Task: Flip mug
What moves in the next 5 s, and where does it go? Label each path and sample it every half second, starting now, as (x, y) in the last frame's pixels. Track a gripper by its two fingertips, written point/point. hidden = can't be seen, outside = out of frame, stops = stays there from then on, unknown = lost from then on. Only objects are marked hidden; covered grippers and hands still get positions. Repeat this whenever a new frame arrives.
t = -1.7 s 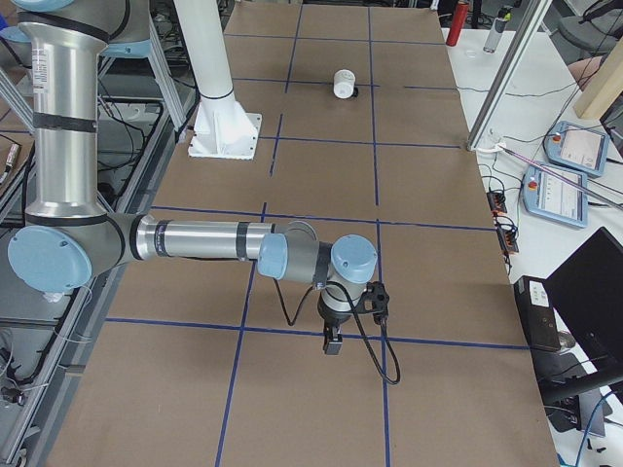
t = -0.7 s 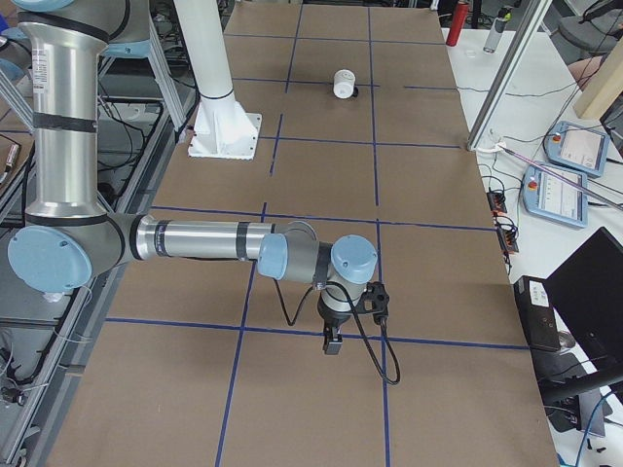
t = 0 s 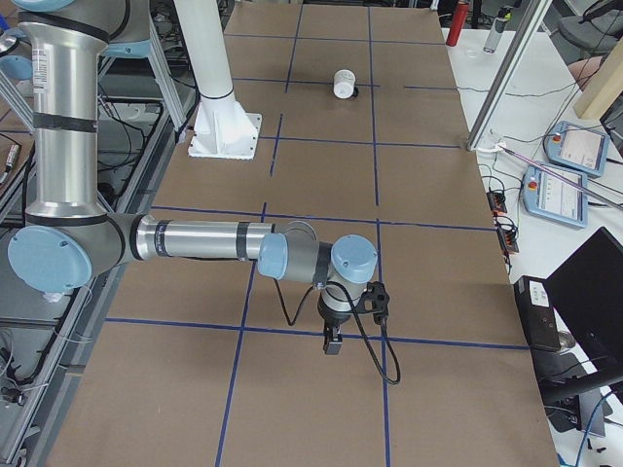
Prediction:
robot's left gripper: outside (352, 19)/(353, 23) (345, 41)/(350, 41) (344, 55)/(349, 49) (346, 61)/(350, 53) (344, 68)/(349, 59) (344, 77)/(348, 68) (342, 82)/(345, 73) (341, 84)/(343, 77) stops

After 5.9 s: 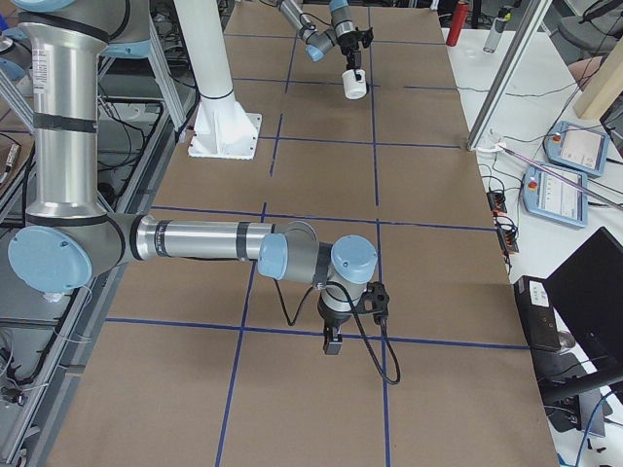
white mug with black handle: (354, 85) (355, 102) (354, 116) (348, 122) (341, 129) stops
robot's left gripper: (356, 85)/(356, 84) (367, 103)/(368, 102) (358, 125)/(359, 126) (352, 134)/(352, 135) (345, 138)/(346, 139) (341, 140)/(342, 141) (342, 139)/(342, 140) (339, 135)/(345, 142) (336, 118)/(346, 131) (348, 86)/(354, 97) (373, 44)/(375, 54)

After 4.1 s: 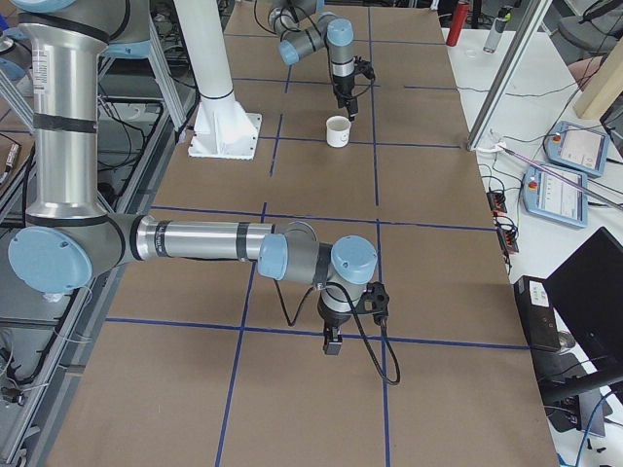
robot's left gripper: (338, 112)/(348, 124) (355, 75)/(360, 85) (378, 33)/(379, 43) outside/(372, 2) outside outside outside outside outside outside outside

